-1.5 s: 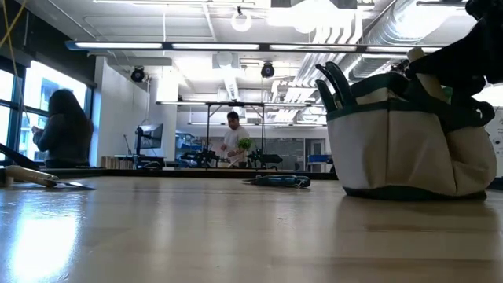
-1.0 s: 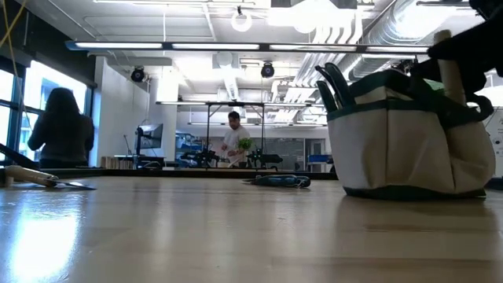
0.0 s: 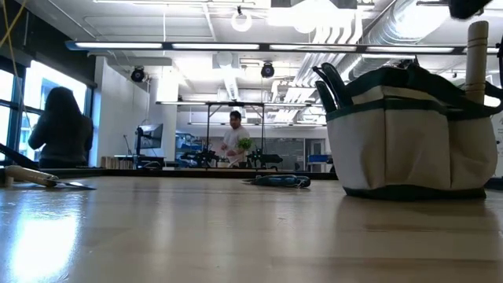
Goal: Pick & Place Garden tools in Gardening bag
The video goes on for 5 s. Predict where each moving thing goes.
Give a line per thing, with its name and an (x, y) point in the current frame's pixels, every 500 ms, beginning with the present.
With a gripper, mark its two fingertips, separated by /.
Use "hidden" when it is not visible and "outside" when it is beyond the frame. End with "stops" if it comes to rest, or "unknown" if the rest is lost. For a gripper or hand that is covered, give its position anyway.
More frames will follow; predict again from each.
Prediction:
robot's right gripper: outside outside outside outside outside outside outside outside outside outside (376, 13)/(381, 24)

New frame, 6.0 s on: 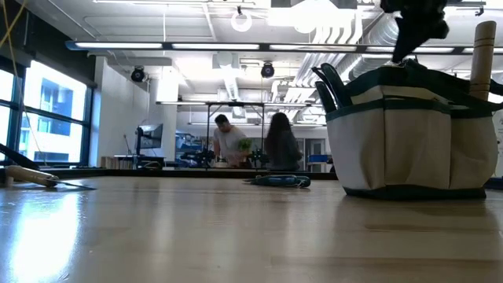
canvas gardening bag with green trim: (413, 133) (413, 133) (413, 133) (412, 133) (411, 131) (410, 125) (410, 123) (410, 121) (410, 121) (411, 119) (412, 112)
wooden-handled garden tool: (479, 96) (479, 96) (479, 96) (479, 94) (477, 81) (454, 64) (437, 63) (420, 62) (417, 61) (396, 55) (338, 50)
robot's left gripper: (224, 3)/outside (226, 1)/outside outside outside outside outside stops
robot's right gripper: (393, 63)/(393, 63) (401, 92)/(401, 92) (397, 122)/(397, 122) (422, 144)/(422, 144) (445, 141)/(445, 141) (494, 108)/(494, 109) outside outside (461, 120)/(461, 120) (465, 86)/(465, 86) outside

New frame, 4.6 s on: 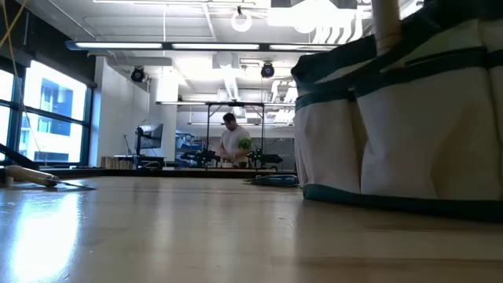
wooden-handled garden tool: (391, 53) (325, 49) stops
robot's left gripper: outside outside outside (233, 2)/outside (209, 3)/outside outside outside outside outside (87, 5)/(88, 2) (73, 11)/(72, 9)
robot's right gripper: (468, 74)/(468, 74) outside outside outside outside outside (275, 30)/(281, 43) (271, 71)/(278, 84) (251, 59)/(260, 70) (273, 108)/(284, 113) (282, 127)/(293, 129)

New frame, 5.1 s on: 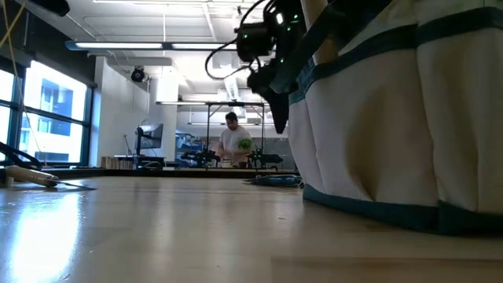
teal-handled pruning snips: (277, 181) (277, 181) (277, 181) (277, 181) (277, 181) (277, 181) (275, 181) (268, 171) (267, 130) (266, 101) hidden
robot's left gripper: (67, 14)/(65, 11) (50, 21)/(47, 17) (46, 19)/(42, 15) (45, 17)/(41, 13) (45, 22)/(42, 18) (45, 22)/(41, 18) (42, 20)/(38, 15) (45, 16)/(41, 10) (51, 9)/(48, 1) outside outside
robot's right gripper: (283, 133)/(293, 134) (289, 161)/(297, 158) (291, 167)/(299, 163) (293, 177)/(302, 173) (294, 178)/(303, 175) (290, 178)/(299, 175) (292, 191)/(301, 189) (297, 192)/(298, 191) (283, 155)/(284, 154) (265, 71)/(266, 71) outside

